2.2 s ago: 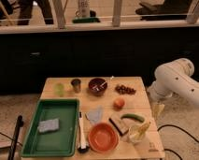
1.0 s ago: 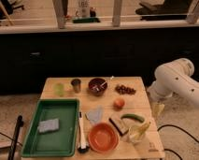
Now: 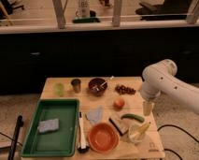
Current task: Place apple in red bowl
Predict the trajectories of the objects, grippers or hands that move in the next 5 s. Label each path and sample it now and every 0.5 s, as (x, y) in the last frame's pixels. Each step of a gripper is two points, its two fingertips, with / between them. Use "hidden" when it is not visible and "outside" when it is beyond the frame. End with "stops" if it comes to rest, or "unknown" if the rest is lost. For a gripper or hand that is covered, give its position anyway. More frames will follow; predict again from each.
robot's right gripper: (146, 115)/(139, 94) (142, 115)/(135, 95) (139, 115)/(132, 96) (138, 114)/(131, 96) (137, 114)/(130, 97) (137, 114)/(129, 97) (137, 114)/(129, 97) (137, 113)/(128, 97) (134, 113)/(124, 96) (130, 111)/(118, 95) (127, 111)/(115, 96)

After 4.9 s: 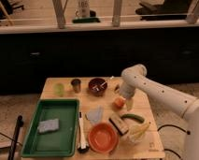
red apple: (119, 103) (119, 103) (120, 103) (121, 102) (122, 102) (124, 102) (124, 103) (123, 108) (122, 113) (121, 118) (118, 122)
robot's right gripper: (128, 111)/(115, 96) (124, 109)/(116, 100) (120, 105)/(119, 104) (122, 104)/(121, 103) (125, 96)/(124, 95) (124, 100)/(121, 97) (124, 105)/(119, 100) (122, 108)/(120, 106) (120, 113)/(119, 111) (120, 117)/(118, 116) (117, 124)/(116, 122)

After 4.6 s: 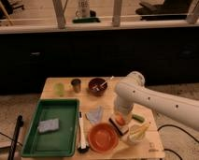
red apple: (121, 120) (118, 123) (114, 126) (111, 130) (107, 133) (105, 134) (105, 134) (104, 135) (103, 135) (102, 134) (100, 134)
robot's right gripper: (119, 118)/(118, 117) (117, 124)/(116, 123) (114, 129)/(112, 128) (110, 132)/(108, 131) (105, 133)/(104, 132) (104, 133)/(102, 132) (103, 133)/(102, 131) (103, 133)/(101, 132) (101, 133)/(100, 132) (101, 133)/(98, 132) (106, 138)/(92, 129)

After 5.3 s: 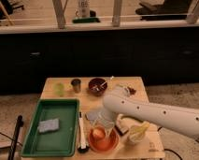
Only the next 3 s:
red apple: (99, 133) (104, 134) (100, 133) (102, 133) (103, 135) (104, 134) (104, 134)
robot's right gripper: (110, 140)/(89, 127) (110, 140)/(90, 127) (111, 140)/(90, 127) (111, 139)/(91, 126) (111, 138)/(91, 124) stops

